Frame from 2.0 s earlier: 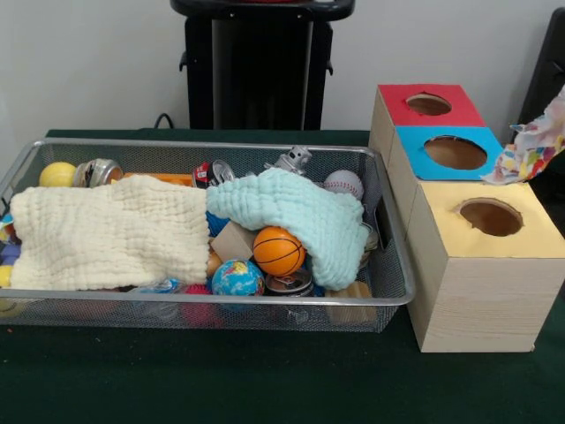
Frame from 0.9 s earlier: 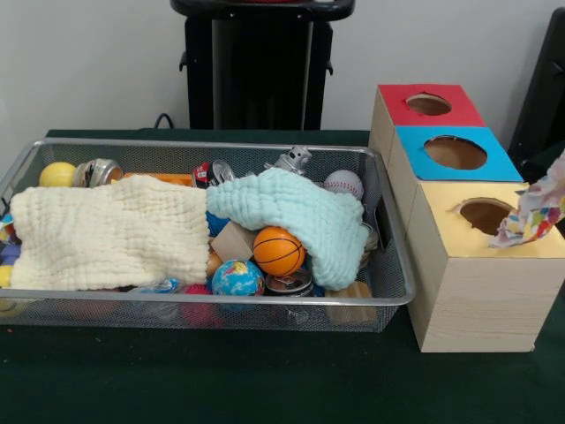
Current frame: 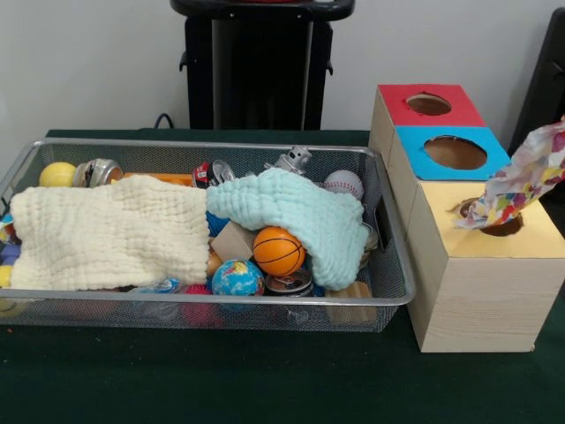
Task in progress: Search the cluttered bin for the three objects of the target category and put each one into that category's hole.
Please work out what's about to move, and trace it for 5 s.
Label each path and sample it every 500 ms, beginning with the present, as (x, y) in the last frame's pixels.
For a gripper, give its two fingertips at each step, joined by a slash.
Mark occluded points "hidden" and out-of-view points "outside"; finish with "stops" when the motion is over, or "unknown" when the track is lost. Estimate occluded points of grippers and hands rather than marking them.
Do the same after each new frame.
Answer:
polka-dot tissue paper: (524, 182) (528, 199) (534, 208) (537, 195) (533, 176) (527, 170) (519, 172) (503, 191) (491, 213) stops
gripper: outside outside outside outside (557, 97)/(557, 97) (553, 92)/(553, 92) (535, 108)/(535, 108) (519, 127)/(519, 127) (472, 172)/(472, 172) (460, 182)/(460, 182) (461, 182)/(461, 182)

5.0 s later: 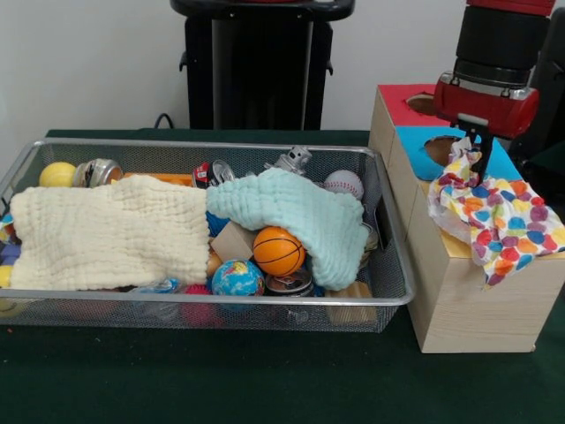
polka-dot tissue paper: (493, 215) (508, 200) (517, 187) (516, 186) (513, 187) (511, 193) (501, 205) (473, 206) (414, 250) (382, 278) (382, 277)
gripper: (461, 182)/(461, 182) (493, 171)/(493, 171) (515, 163)/(495, 157) (514, 166)/(482, 156) (507, 167)/(475, 157) (507, 171)/(474, 161) (484, 179)/(451, 170) (440, 172)/(407, 161) (423, 168)/(391, 157) (484, 154)/(450, 146) (523, 143)/(488, 136)

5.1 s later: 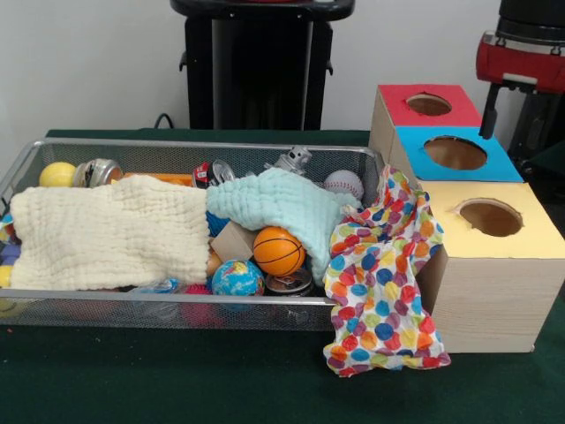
polka-dot tissue paper: (382, 277) (382, 277) (382, 277) (382, 277) (382, 277) (382, 277) (382, 277) (382, 277) (382, 279) (370, 288) (369, 282)
gripper: (523, 142)/(488, 135) (490, 156)/(454, 148) (463, 154)/(424, 143) (490, 175)/(446, 163) (487, 221)/(442, 209) (443, 229)/(402, 216) (420, 224)/(381, 212) (422, 237)/(381, 227) (421, 250)/(382, 240) (397, 263)/(361, 253) (371, 268)/(339, 258)

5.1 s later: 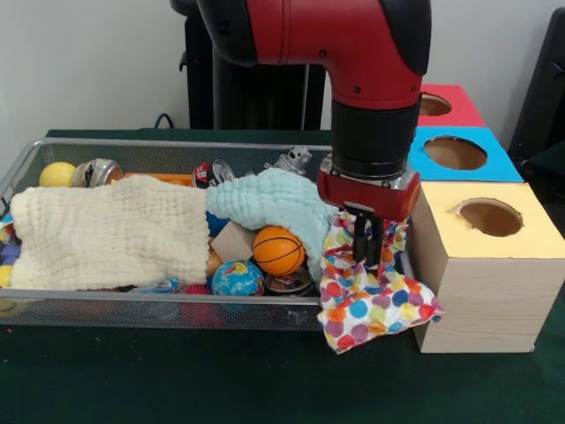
polka-dot tissue paper: (370, 280) (390, 255) (396, 239) (411, 170) (447, 121) (514, 110) (532, 128) (526, 181) (511, 237) (501, 242) (513, 214)
gripper: (364, 264)/(354, 261) (391, 257)/(391, 257) (402, 220)/(402, 220) (419, 129)/(419, 129) (446, 70)/(446, 70) (524, 60)/(524, 60) (556, 89)/(556, 89) (545, 141)/(545, 141) (516, 194)/(516, 194) (487, 203)/(487, 203) (522, 187)/(522, 187)

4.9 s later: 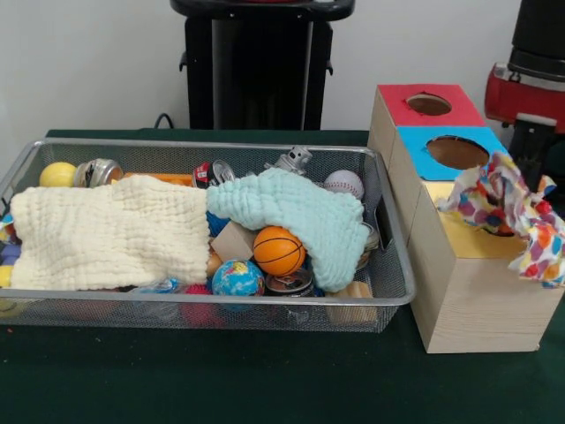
polka-dot tissue paper: (512, 216) (518, 204) (509, 238) (493, 249) (493, 244) (495, 243) (496, 241) (499, 238) (500, 235) (513, 214) (514, 207)
gripper: (513, 189)/(513, 189) (544, 184)/(544, 184) (501, 211)/(501, 211) (469, 216)/(469, 216) (464, 214)/(464, 214) (467, 215)/(467, 215) (468, 220)/(468, 220) (470, 221)/(470, 221) (472, 220)/(472, 220) (488, 238)/(488, 238) (495, 252)/(495, 252)

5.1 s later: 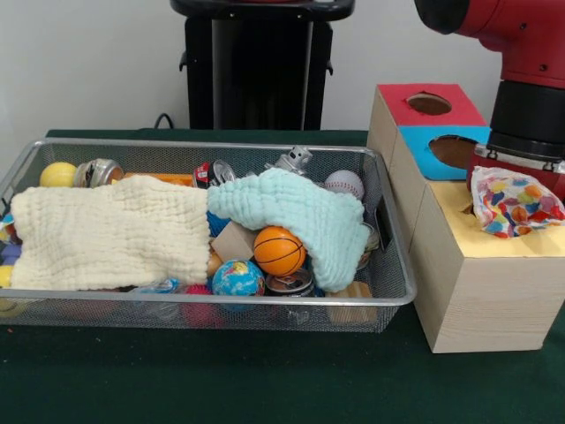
polka-dot tissue paper: (514, 207) (514, 207) (514, 207) (514, 205) (519, 213) (520, 216) (519, 216) (517, 215) (519, 211) (520, 203) (516, 171)
gripper: (495, 255)/(495, 255) (495, 257)/(495, 257) (495, 256)/(495, 256) (493, 254)/(493, 254) (497, 246)/(483, 243) (501, 245)/(472, 237) (502, 242)/(473, 234) (481, 233)/(480, 233) (482, 231)/(482, 231) (491, 197)/(491, 197) (498, 145)/(498, 145)

